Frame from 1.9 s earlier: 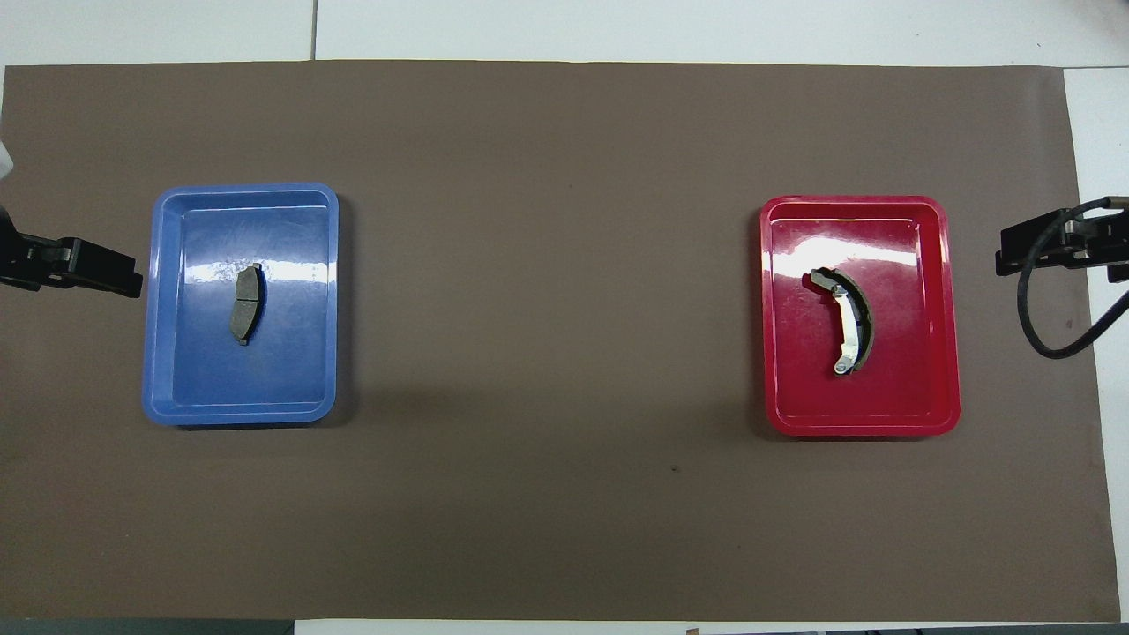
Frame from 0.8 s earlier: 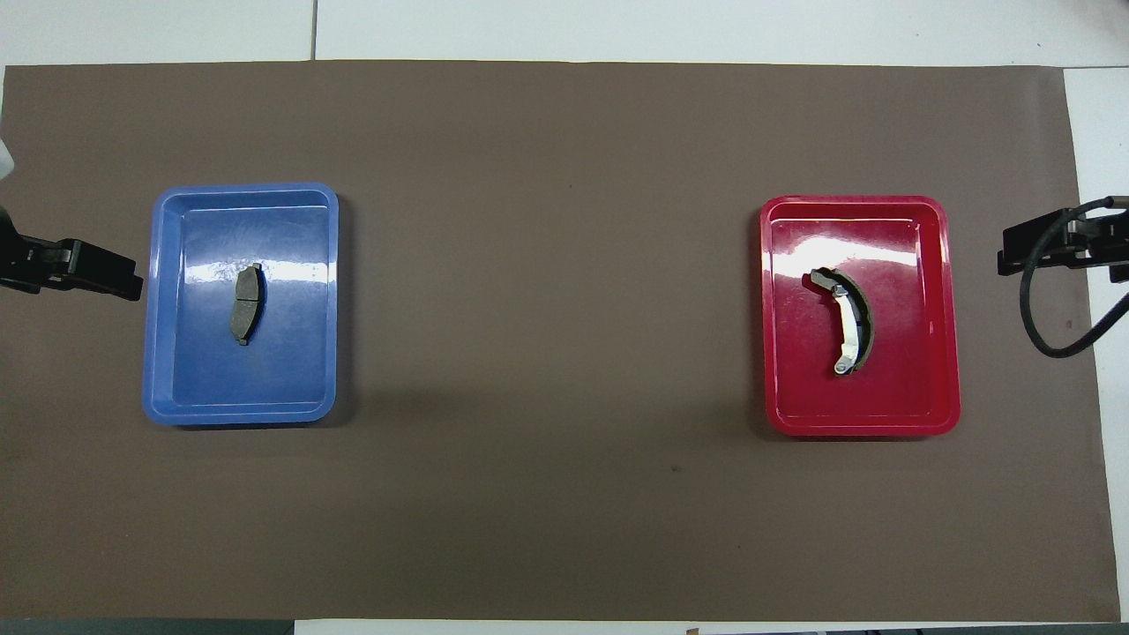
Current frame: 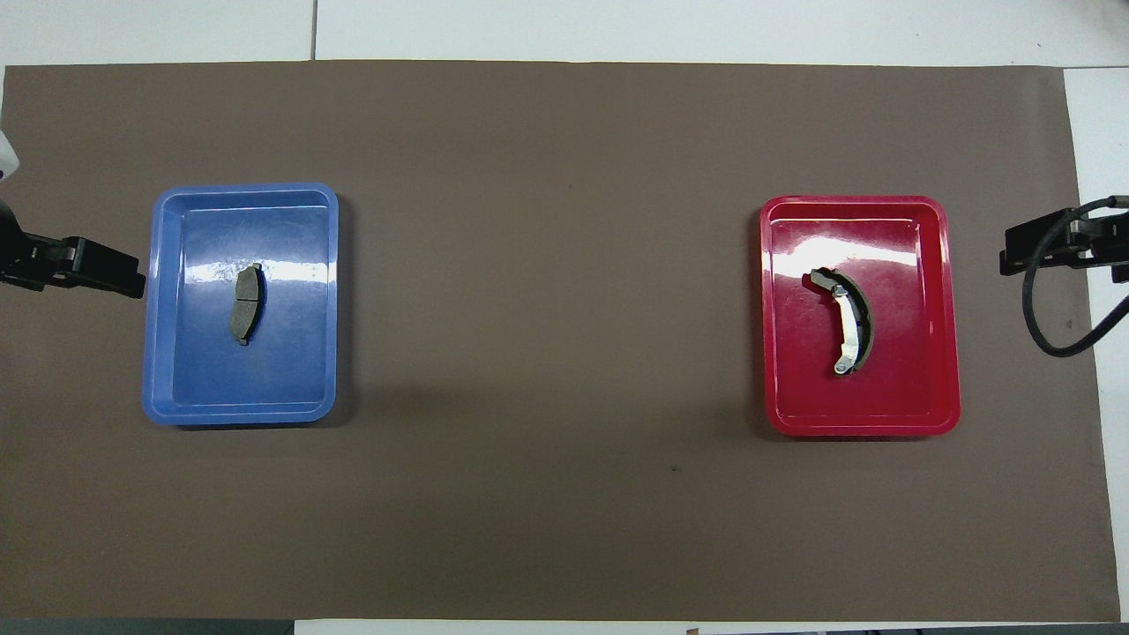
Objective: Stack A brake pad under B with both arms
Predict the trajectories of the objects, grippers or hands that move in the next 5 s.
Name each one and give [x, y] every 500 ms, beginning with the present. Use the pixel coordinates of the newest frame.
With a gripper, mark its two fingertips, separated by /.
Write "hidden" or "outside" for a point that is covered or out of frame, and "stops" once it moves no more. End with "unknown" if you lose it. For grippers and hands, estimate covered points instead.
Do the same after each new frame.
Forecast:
small dark brake pad: [247, 303] [247, 303] [247, 303] [247, 303] [247, 303] [247, 303] [246, 306] [236, 296] [335, 295] [466, 320] [506, 322]
curved metal brake shoe: [847, 319] [847, 319] [847, 319] [847, 319] [847, 319] [847, 319] [850, 310] [861, 297] [899, 274] [892, 270] [850, 271]
robot's left gripper: [131, 283]/[37, 278] [173, 262]/[88, 257] [216, 259]/[140, 254] [253, 268]/[186, 264] [254, 281]/[193, 276] [265, 290]/[212, 285] [258, 298]/[229, 295] [244, 294]/[217, 292] [347, 285]/[319, 285] [484, 307]/[456, 309] [535, 310]/[510, 313]
robot's right gripper: [1117, 269]/[1011, 263] [1082, 261]/[983, 256] [931, 293]/[861, 292] [888, 318]/[828, 321] [881, 321]/[827, 325] [866, 322]/[838, 325] [868, 314]/[840, 316] [878, 302]/[849, 304] [929, 281]/[895, 283] [911, 279]/[876, 280] [862, 277]/[828, 278]

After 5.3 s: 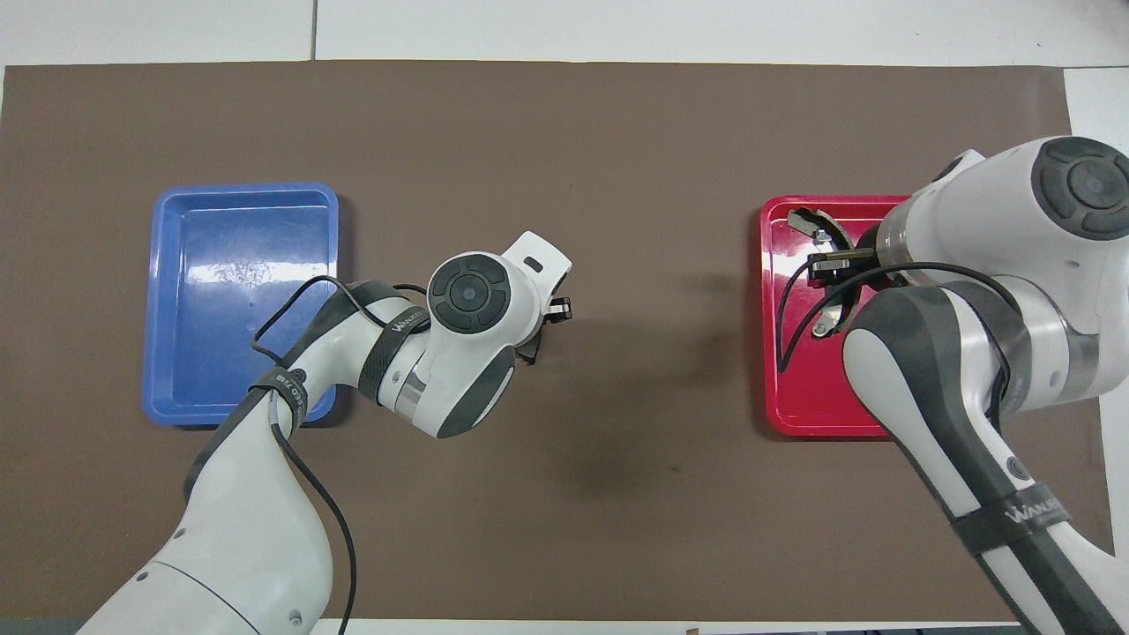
curved metal brake shoe: [826, 272] [788, 279] [687, 296] [596, 307] hidden hidden hidden hidden hidden [522, 323] [522, 323]
robot's left gripper: [537, 312]/[512, 316] [537, 298]/[479, 309] [388, 264]/[319, 269] [230, 263]/[148, 261] [174, 291]/[85, 289] [161, 303]/[70, 301] [159, 302]/[67, 300] [157, 296]/[65, 294] [154, 292]/[63, 291] [147, 287]/[56, 289] [145, 287]/[55, 288]
robot's right gripper: [851, 278]/[818, 279] [829, 283]/[796, 286] [721, 301]/[690, 303] [585, 301]/[556, 302] [554, 314]/[526, 317] [554, 318]/[526, 320] [550, 322]/[522, 325] [563, 322]/[509, 327] [570, 317]/[510, 322] [619, 272]/[551, 266] [845, 206]/[765, 192]

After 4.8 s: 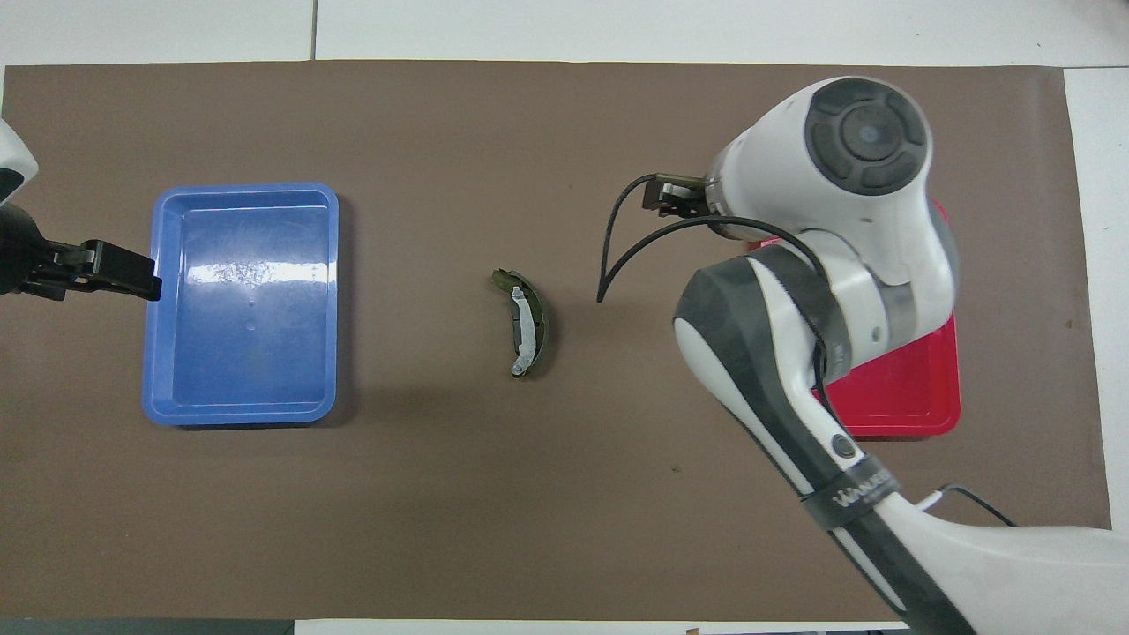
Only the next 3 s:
robot's right gripper: [755, 220]/[680, 204] [955, 224]/[865, 211] outside/[1029, 271] [1122, 290]/[1015, 276] [1102, 290]/[996, 278] stops

